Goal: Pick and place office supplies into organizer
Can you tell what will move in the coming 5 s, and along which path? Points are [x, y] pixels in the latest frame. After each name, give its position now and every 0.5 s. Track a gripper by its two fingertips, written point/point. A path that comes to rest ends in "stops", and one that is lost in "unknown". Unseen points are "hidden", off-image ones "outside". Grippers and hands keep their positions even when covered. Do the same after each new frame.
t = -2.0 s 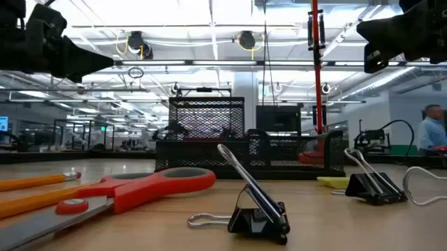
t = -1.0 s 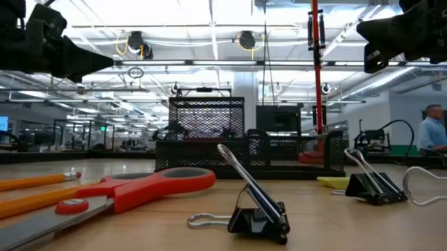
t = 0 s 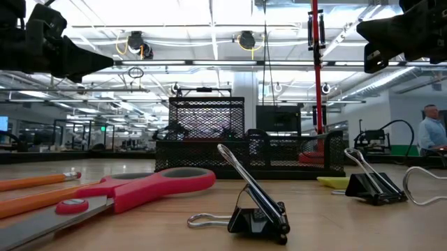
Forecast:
robot's left gripper: [114, 65]/[114, 64] [114, 65]/[114, 64] [114, 65]/[114, 64] [114, 65]/[114, 64] [114, 51]/[113, 49] [114, 54]/[113, 53] stops
robot's right gripper: [361, 45]/[360, 45] [361, 45]/[360, 45] [361, 45]/[360, 45] [361, 45]/[360, 45] [361, 45]/[360, 45] [360, 39]/[359, 39] [343, 40]/[334, 48] [339, 29]/[314, 50] [370, 84]/[332, 104] [378, 122]/[330, 140] [376, 151]/[325, 164]

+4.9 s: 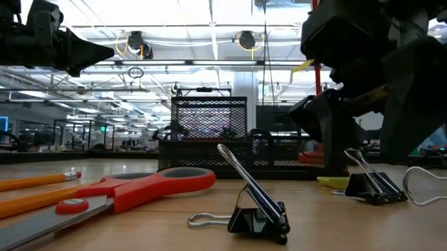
black binder clip: [371, 183] [368, 183] [342, 163] [267, 81] [224, 87] [216, 123] [217, 136] [218, 147] [218, 157] [219, 162] [219, 162]
robot's right gripper: [381, 158]/[330, 171] [363, 155]/[337, 161] [344, 146]/[343, 147] outside [220, 84]/[220, 84] [213, 111]/[213, 111] [214, 113]/[214, 113] [218, 80]/[216, 81] outside/[293, 7] outside/[380, 33] outside/[436, 102]

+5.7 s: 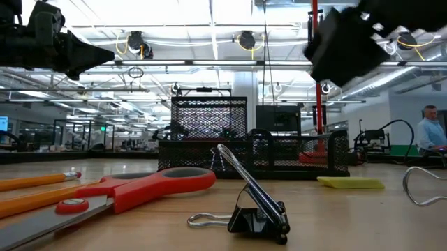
robot's left gripper: [116, 58]/[115, 57] [109, 51]/[107, 49] [114, 39]/[111, 37] outside outside [245, 46]/[214, 50] [248, 95]/[180, 143] [261, 95]/[211, 135] [261, 98]/[211, 134] [268, 125]/[218, 167] [265, 128]/[212, 170]
robot's right gripper: [366, 9]/[311, 68] [306, 53]/[298, 56] [326, 48]/[326, 48] [341, 48]/[341, 48] [341, 41]/[341, 41] [345, 35]/[345, 35] stops

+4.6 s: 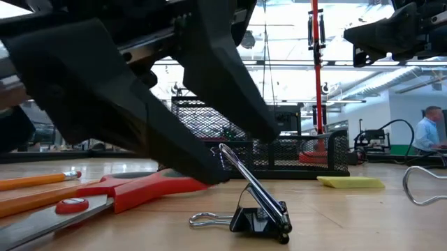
black binder clip: [255, 208] [255, 208] [260, 200] [276, 123] [290, 25] hidden [215, 72] [195, 99] [194, 118] [193, 144] [185, 159]
robot's left gripper: [269, 124]/[219, 166] [265, 128]/[211, 171] [247, 144]/[226, 160] [261, 114]/[260, 116] outside outside [199, 66]/[199, 66] [184, 91]/[184, 91] [186, 119]/[186, 119] [189, 124]/[189, 124] [189, 124]/[188, 124]

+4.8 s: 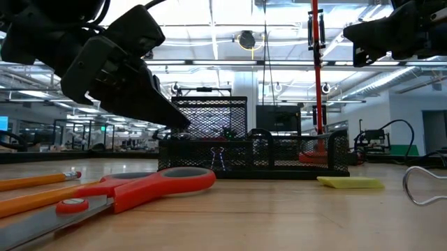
robot's left gripper: [189, 124]/[188, 124] [191, 124]/[189, 124] [192, 1]/outside outside outside [119, 32]/[119, 32] [124, 37]/[123, 37] [128, 39]/[127, 39] stops
robot's right gripper: [344, 32]/[344, 32] [344, 31]/[344, 32] [345, 32]/[344, 33] [345, 32]/[344, 32] [344, 30]/[344, 30] [344, 30]/[344, 30] [345, 32]/[344, 32] [338, 18]/[333, 20] outside outside/[372, 48] outside/[403, 140]

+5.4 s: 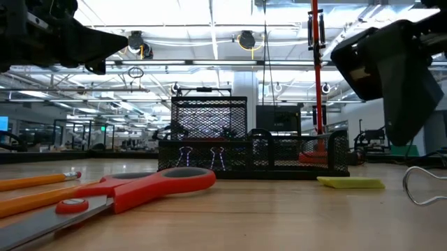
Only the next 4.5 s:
binder clip with silver handle: [432, 186] [432, 205] [434, 200] hidden hidden hidden hidden hidden hidden hidden
robot's left gripper: [128, 41]/[127, 40] [128, 41]/[127, 41] [128, 41]/[127, 41] [128, 42]/[127, 41] [128, 42]/[127, 41] [128, 47]/[128, 47] stops
robot's right gripper: outside/[399, 139] outside/[424, 208] outside/[446, 212] outside/[426, 177] outside [342, 11]/[332, 17] [346, 38]/[338, 43] [282, 32]/[276, 36] [211, 85]/[210, 85] [207, 123]/[208, 121]

